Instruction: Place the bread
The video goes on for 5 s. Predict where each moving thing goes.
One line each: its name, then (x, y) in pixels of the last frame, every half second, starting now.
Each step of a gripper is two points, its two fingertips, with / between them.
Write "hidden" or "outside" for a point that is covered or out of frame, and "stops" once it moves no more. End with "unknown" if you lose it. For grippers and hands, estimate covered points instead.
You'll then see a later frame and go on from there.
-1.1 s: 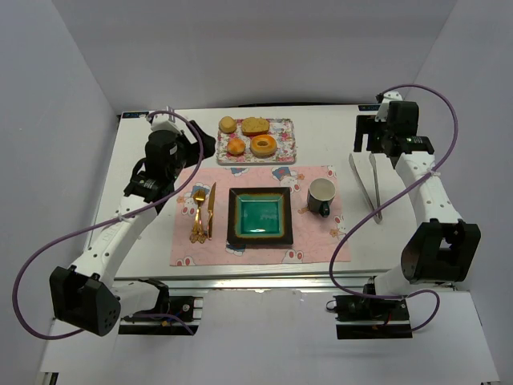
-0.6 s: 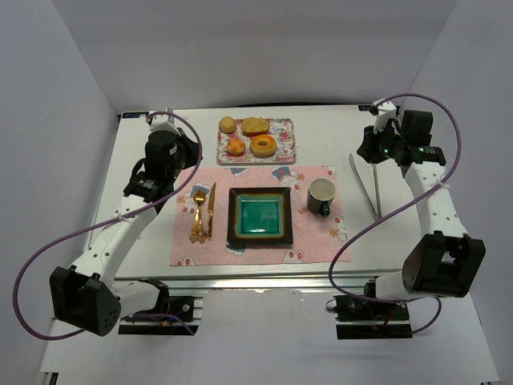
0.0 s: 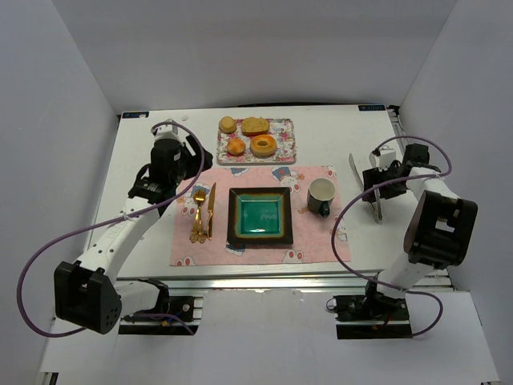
metal tongs: (368, 186) (368, 186) (368, 186) (366, 180) (342, 134) (292, 136) (267, 151) (263, 153) (261, 156) stops
robot's left gripper: (193, 162)/(211, 155) (193, 163)/(211, 156) (193, 164)/(211, 157) (192, 164)/(210, 156) (191, 160)/(209, 152) (185, 157)/(203, 148) (181, 161)/(198, 152) stops
robot's right gripper: (364, 199)/(383, 193) (363, 196)/(380, 192) (364, 194)/(378, 190) (369, 193)/(370, 192) (338, 137)/(344, 132) (290, 145)/(295, 138) (268, 161)/(272, 152) (263, 157)/(267, 147) stops

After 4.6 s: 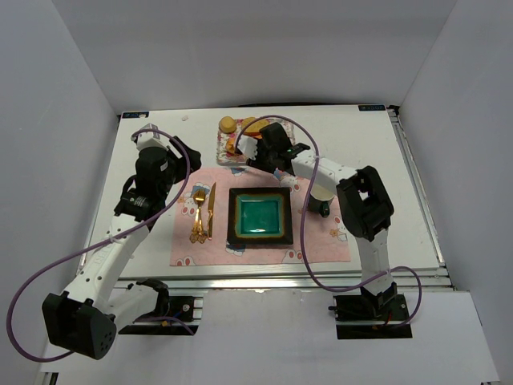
round orange bread roll: (235, 146) (235, 146) (235, 145) (236, 148) (239, 165) (244, 184) (255, 213) (258, 220) stops
metal tongs: (261, 159) (261, 159) (261, 158) (263, 160) (270, 173) (278, 187) (287, 214) (290, 216) (283, 193) (351, 162) (365, 177)
robot's left gripper: (180, 162)/(198, 153) (180, 162)/(198, 153) (179, 162)/(197, 152) (179, 162)/(197, 152) (177, 161)/(195, 151) (177, 163)/(194, 153) (178, 165)/(196, 155) (179, 166)/(196, 157) (179, 166)/(196, 157) (198, 162)/(199, 162) (210, 176)/(223, 171)
robot's right gripper: (262, 165)/(266, 153) (263, 161)/(266, 149) (265, 159)/(268, 149) (265, 158)/(266, 154) (268, 155)/(269, 151) (295, 194)/(295, 190) (301, 215)/(301, 211) (302, 220)/(302, 210) (298, 202)/(298, 199) (355, 153)/(357, 153) (365, 188)/(373, 188)

